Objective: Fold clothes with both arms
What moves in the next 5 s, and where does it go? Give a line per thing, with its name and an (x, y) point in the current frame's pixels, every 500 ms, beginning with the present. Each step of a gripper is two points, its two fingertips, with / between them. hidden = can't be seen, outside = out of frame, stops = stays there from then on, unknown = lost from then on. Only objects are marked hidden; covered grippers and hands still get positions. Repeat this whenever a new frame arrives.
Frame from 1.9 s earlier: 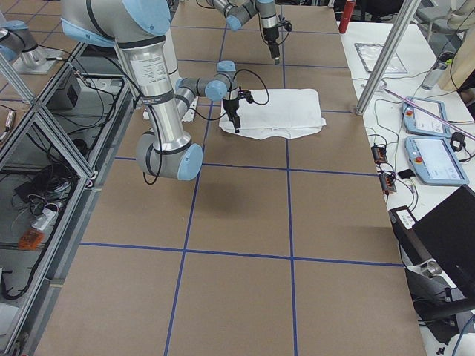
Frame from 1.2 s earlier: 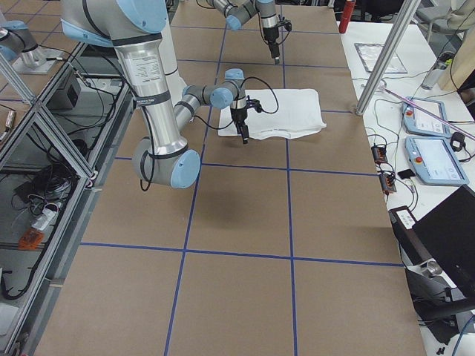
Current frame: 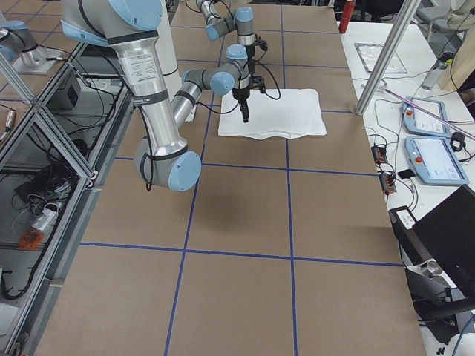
robot's left gripper: (242, 79)/(247, 85) (229, 86)/(234, 92) (224, 90)/(228, 96) (224, 91)/(228, 96) (229, 90)/(233, 95) (229, 91)/(232, 96) (228, 91)/(231, 96) (228, 92)/(231, 96) (228, 94)/(229, 96) (228, 93)/(228, 94) (228, 90)/(228, 90)
robot's right gripper: (242, 108)/(245, 121) (241, 106)/(243, 119) (240, 106)/(243, 119) (240, 106)/(243, 119) (240, 107)/(243, 120) (241, 107)/(243, 120) (241, 108)/(243, 121) (241, 108)/(243, 121) (241, 108)/(243, 121) (239, 108)/(241, 121) (230, 109)/(226, 122)

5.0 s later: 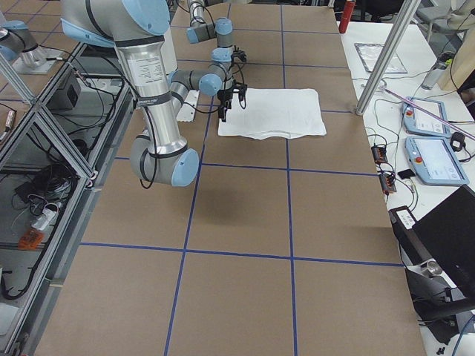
white garment: (272, 113) (272, 113) (272, 113) (272, 113) (272, 113) (272, 113) (272, 113) (272, 112) (270, 111) (264, 109) (250, 106)
robot's left gripper: (228, 90)/(228, 90) (230, 89)/(230, 89) (230, 88)/(230, 88) (230, 88)/(230, 88) (229, 88)/(230, 88) (230, 88)/(230, 88) (230, 88)/(230, 88) (230, 88)/(230, 88) (229, 87)/(230, 87) (220, 77)/(221, 77) (204, 68)/(204, 68)
robot's right gripper: (229, 110)/(225, 122) (229, 113)/(220, 123) (232, 118)/(221, 127) (231, 117)/(219, 126) (226, 122)/(215, 131) (227, 123)/(216, 131) (226, 125)/(218, 131) (224, 126)/(224, 127) (226, 121)/(226, 121) (218, 109)/(218, 110) (199, 95)/(199, 96)

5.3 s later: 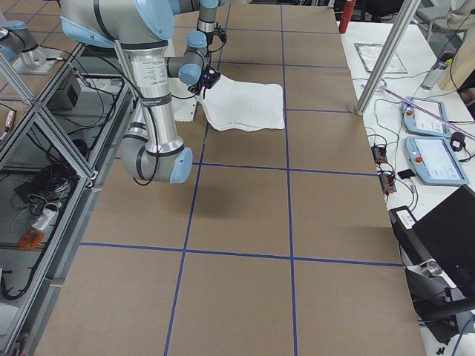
white garment: (242, 104) (247, 104) (252, 103) (257, 103) (259, 103) (261, 104) (262, 104) stops
robot's left gripper: (202, 67)/(203, 68) (219, 62)/(219, 62) (241, 58)/(241, 58) (256, 62)/(257, 62) (264, 66)/(265, 66) (268, 71)/(268, 71) (271, 76)/(271, 76) (274, 76)/(274, 76) (274, 75)/(274, 76) (273, 73)/(277, 76) (277, 64)/(286, 69)
robot's right gripper: (201, 95)/(201, 95) (223, 93)/(223, 93) (242, 94)/(241, 95) (255, 93)/(255, 93) (266, 95)/(266, 96) (273, 100)/(273, 101) (276, 105)/(276, 106) (276, 108)/(276, 108) (276, 106)/(276, 107) (279, 102)/(273, 109) (275, 94)/(267, 106)

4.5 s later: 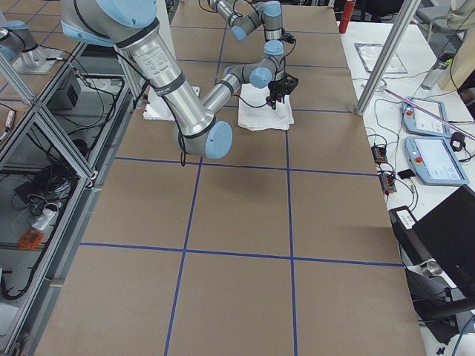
robot's left gripper: (273, 73)/(277, 76) (277, 64)/(286, 69) (285, 53)/(292, 59) (288, 48)/(296, 54) (288, 48)/(296, 53) (288, 48)/(295, 53) (284, 39)/(288, 45) (288, 14)/(288, 22) outside outside outside
robot's right gripper: (279, 102)/(274, 109) (275, 94)/(268, 106) (263, 94)/(262, 106) (265, 96)/(267, 106) (277, 99)/(280, 109) (291, 97)/(294, 107) (303, 104)/(307, 116) (313, 139)/(322, 153) (310, 187)/(322, 207) (284, 223)/(293, 248) (271, 235)/(277, 262)

